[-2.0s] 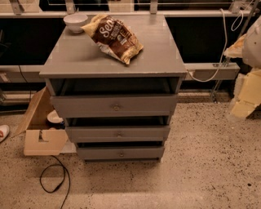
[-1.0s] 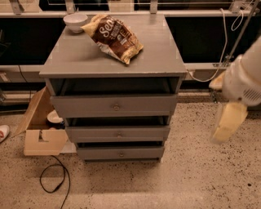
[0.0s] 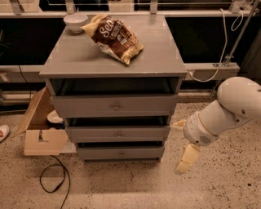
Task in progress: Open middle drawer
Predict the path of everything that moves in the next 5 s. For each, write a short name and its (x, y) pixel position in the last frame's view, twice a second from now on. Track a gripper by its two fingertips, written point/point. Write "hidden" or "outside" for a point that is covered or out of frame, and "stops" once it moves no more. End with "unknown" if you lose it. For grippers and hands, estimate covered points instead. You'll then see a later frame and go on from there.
robot gripper: (171, 125)/(178, 173) (166, 129)/(171, 172) (161, 131)/(164, 172) (159, 130)/(160, 170) (154, 128)/(156, 166) (148, 125)/(152, 161) (143, 123)/(148, 156) (140, 120)/(144, 152) (139, 120)/(142, 150) (138, 123)/(140, 147) (138, 125)/(139, 140)

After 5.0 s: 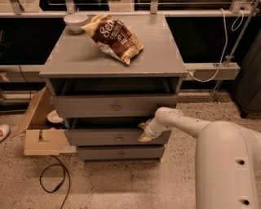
grey drawer with round knob: (118, 131) (118, 133) (117, 135) (117, 134) (117, 133) (117, 133) (117, 133) (117, 135) (117, 137) (117, 139) (117, 140)
robot gripper: (138, 125)/(139, 140) (139, 128)/(139, 141) (139, 131)/(139, 142) (140, 131)/(140, 145) (142, 129)/(143, 150) (145, 127)/(148, 159) (144, 129)/(146, 159) (143, 132)/(144, 150) (143, 136)/(144, 149) (144, 140)/(145, 152) (144, 142)/(145, 154)

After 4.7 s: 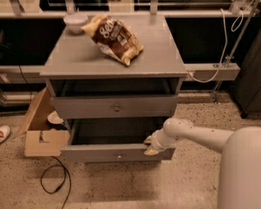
grey drawer with round knob: (117, 140) (117, 140) (117, 140) (117, 140) (117, 140) (117, 140) (117, 142) (117, 145) stops
robot gripper: (144, 142)/(145, 153) (144, 142)/(145, 155) (144, 142)/(146, 156) (144, 141)/(147, 159) (144, 141)/(148, 162) (144, 141)/(150, 165) (145, 144)/(149, 164) (146, 151)/(149, 163) (148, 154)/(150, 166) (149, 154)/(150, 166) (153, 146)/(159, 170)

